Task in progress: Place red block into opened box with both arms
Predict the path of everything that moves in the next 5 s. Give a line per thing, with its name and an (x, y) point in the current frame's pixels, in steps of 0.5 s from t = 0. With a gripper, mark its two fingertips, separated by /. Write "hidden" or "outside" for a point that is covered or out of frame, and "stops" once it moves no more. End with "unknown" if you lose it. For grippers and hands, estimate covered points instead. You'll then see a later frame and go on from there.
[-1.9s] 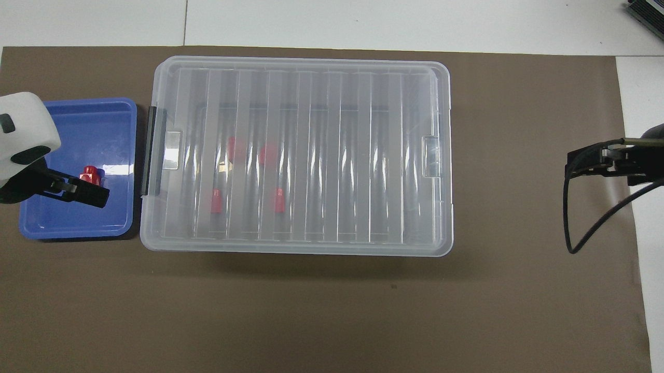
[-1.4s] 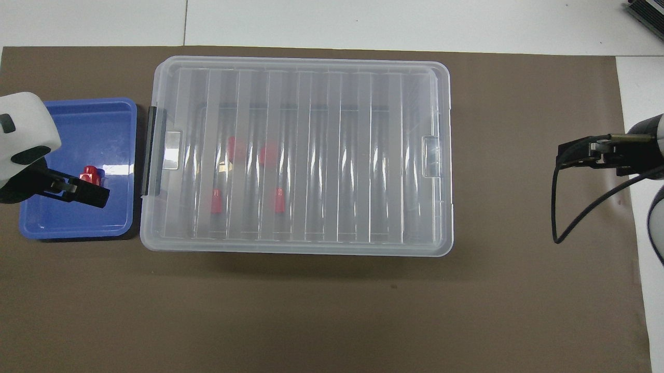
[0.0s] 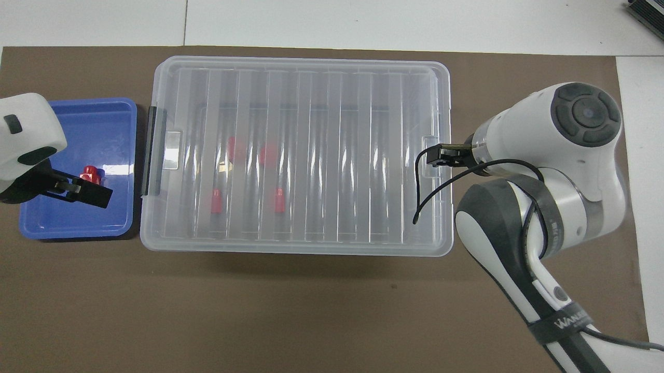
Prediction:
clear plastic lid: (300, 155) (304, 155) (327, 154) (367, 155) (407, 157) (430, 159) stops
robot's left gripper: (102, 198)/(45, 184) (100, 197)/(43, 183) (98, 197)/(41, 183) (100, 197)/(42, 184) (97, 197)/(40, 184) (90, 180)/(37, 172) (101, 170)/(58, 168) (93, 166)/(53, 164) (91, 169)/(52, 167) (98, 174)/(63, 172) (90, 175)/(76, 174)
robot's right gripper: (479, 165)/(437, 161) (485, 168)/(443, 165) (515, 161)/(472, 163) (551, 155)/(508, 163) (591, 155)/(549, 168) (619, 152)/(579, 171) (621, 153)/(580, 172) (629, 162)/(582, 176) (587, 165)/(535, 163) (589, 161)/(533, 152) (605, 169)/(549, 156)

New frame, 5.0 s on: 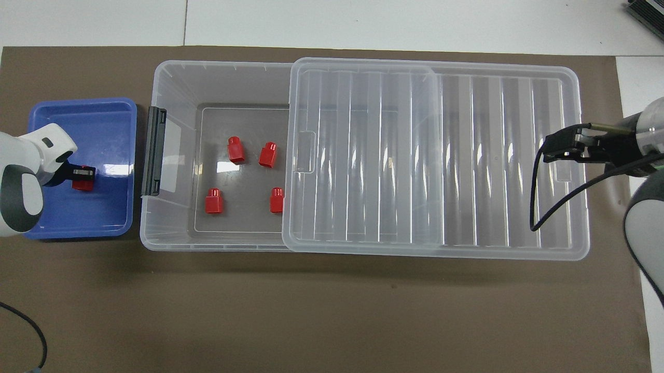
red block: (83, 179) (57, 157) (105, 155) (177, 158) (216, 177) (232, 187) (240, 186) stops
robot's left gripper: (90, 175)/(76, 174) (69, 154)/(54, 155) (116, 143)/(99, 148) (186, 142)/(170, 149) (223, 168)/(208, 173) (236, 181)/(222, 185) (247, 179)/(234, 182) (248, 178)/(232, 182) (247, 177)/(220, 184) (243, 174)/(214, 180) (214, 168)/(181, 174)
robot's right gripper: (605, 169)/(549, 156) (604, 170)/(547, 158) (600, 171)/(544, 158) (600, 171)/(544, 158) (601, 171)/(545, 158) (601, 171)/(544, 166) (599, 171)/(542, 167) (599, 171)/(542, 167) (603, 171)/(547, 167) (622, 160)/(579, 153) (624, 154)/(623, 153)

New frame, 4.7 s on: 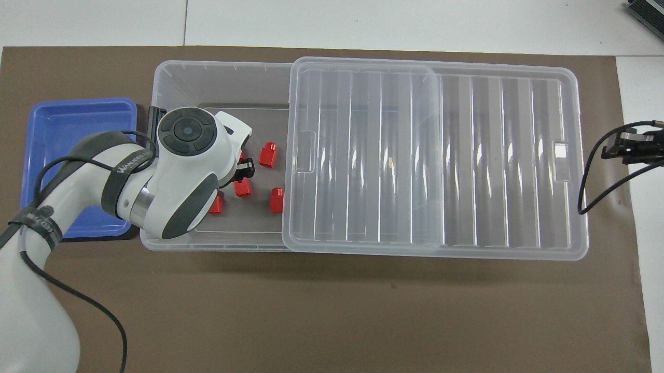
clear plastic lid: (435, 159) (435, 159) (435, 159) (433, 159) (418, 158) (388, 157) (355, 157) (324, 156) (304, 155) stops
robot's left gripper: (237, 176)/(207, 184) (180, 165)/(144, 169) (78, 159)/(41, 157) (76, 164)/(42, 160) (102, 162)/(57, 153) (51, 161)/outside (29, 167)/outside (36, 171)/outside (36, 171)/outside (51, 173)/outside (62, 170)/(2, 150)
robot's right gripper: (626, 157)/(606, 152) (631, 151)/(631, 151) (610, 150)/(610, 150) (587, 147)/(587, 147) (565, 141)/(564, 141) (538, 136)/(537, 136) (508, 137)/(507, 137) (474, 142)/(474, 142) (456, 146)/(455, 146) (453, 146)/(453, 146) (479, 141)/(478, 141)

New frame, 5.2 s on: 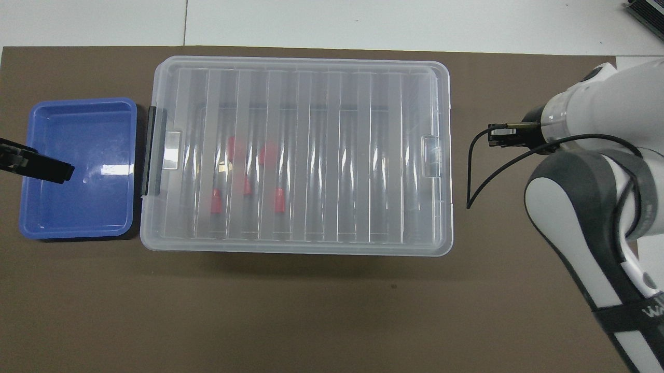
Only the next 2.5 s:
robot's left gripper: (64, 171)/(4, 151) (68, 166)/(8, 146) (71, 165)/(10, 148) (63, 155)/(1, 139) (71, 155)/(12, 140) (75, 155)/(18, 141)
robot's right gripper: (502, 141)/(493, 141) (593, 153)/(547, 145) (641, 164)/(584, 153) (638, 174)/(579, 165) (636, 178)/(578, 169) (634, 177)/(575, 171)

